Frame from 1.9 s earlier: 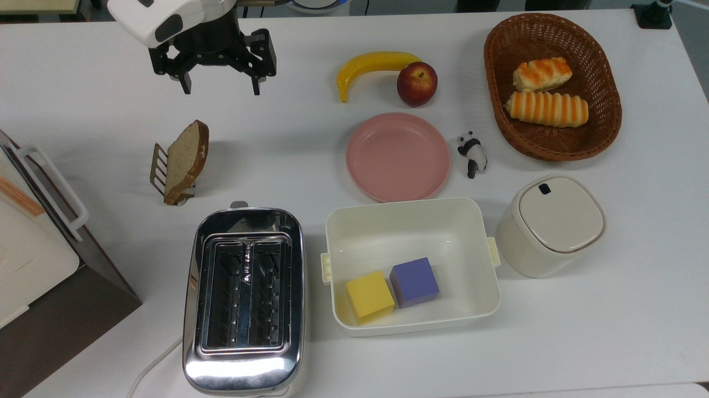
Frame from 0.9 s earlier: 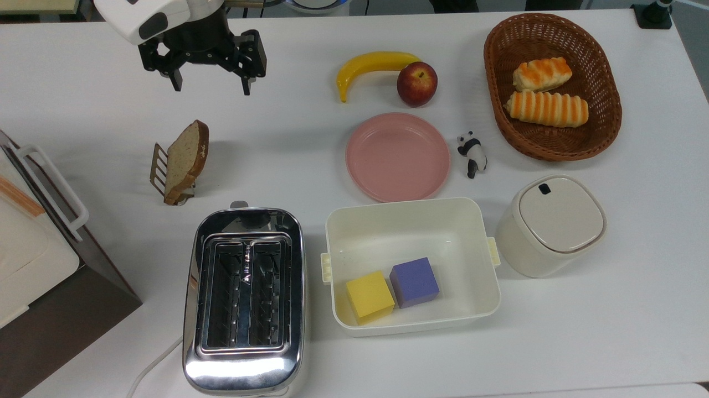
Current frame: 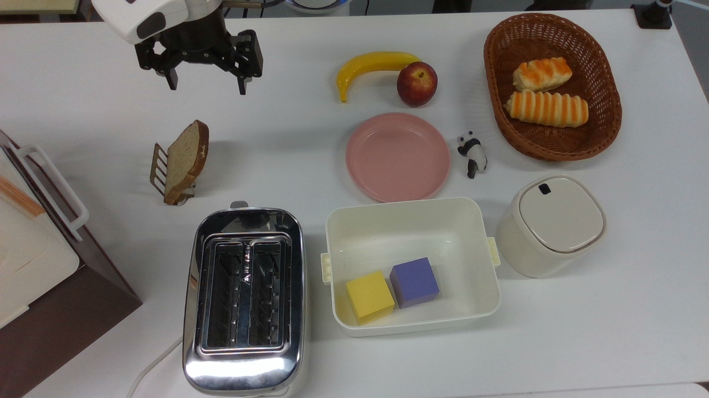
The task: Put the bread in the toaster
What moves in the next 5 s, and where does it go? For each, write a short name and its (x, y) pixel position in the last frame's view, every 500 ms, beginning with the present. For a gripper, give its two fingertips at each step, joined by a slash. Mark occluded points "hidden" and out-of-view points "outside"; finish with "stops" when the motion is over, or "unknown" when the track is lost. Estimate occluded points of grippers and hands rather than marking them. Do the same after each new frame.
slice of brown bread: (186, 161) (186, 161) (186, 161) (186, 161) (186, 161) (186, 161) (186, 161) (185, 163) (179, 163) (162, 166) (151, 180)
gripper: (178, 84)/(241, 89) (163, 84)/(225, 91) (162, 103)/(220, 110) (172, 123)/(227, 130) (183, 131)/(225, 135) (187, 135)/(222, 138) (199, 137)/(210, 138) (195, 137)/(206, 137) (187, 132)/(198, 132) (178, 123)/(185, 123) (177, 144)/(180, 144)

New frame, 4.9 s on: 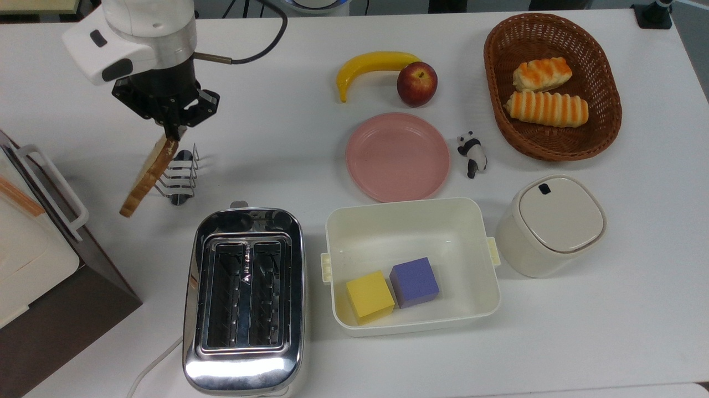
slice of brown bread: (151, 174) (151, 203) (149, 231) (180, 248) (211, 261) (221, 270) (226, 273) (234, 273) (259, 279) stops
gripper: (174, 135)/(178, 136) (181, 165)/(184, 166) (178, 190)/(181, 191) (212, 201)/(216, 202) (243, 210)/(247, 211) (250, 220)/(254, 220) (257, 220)/(260, 220) (251, 219)/(270, 219) (231, 216)/(271, 217) (229, 213)/(284, 214) (256, 214)/(322, 212)

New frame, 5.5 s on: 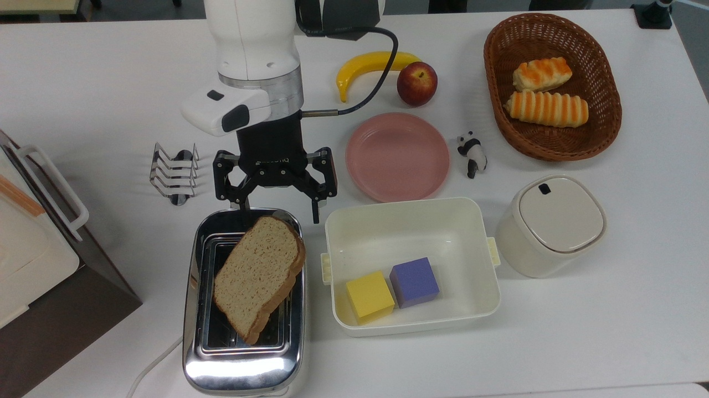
slice of brown bread: (259, 279) (258, 279) (251, 281) (231, 283) (219, 286) (225, 285) (216, 281) (212, 273) (228, 265) (231, 277) (236, 302)
gripper: (250, 222)/(315, 220) (248, 231)/(298, 231) (253, 234)/(292, 234) (243, 235)/(254, 235) (232, 235)/(236, 235) (234, 235)/(237, 235) (228, 227)/(232, 228) (228, 219)/(231, 220) (241, 213)/(245, 213) (229, 210)/(255, 214) (198, 196)/(266, 205)

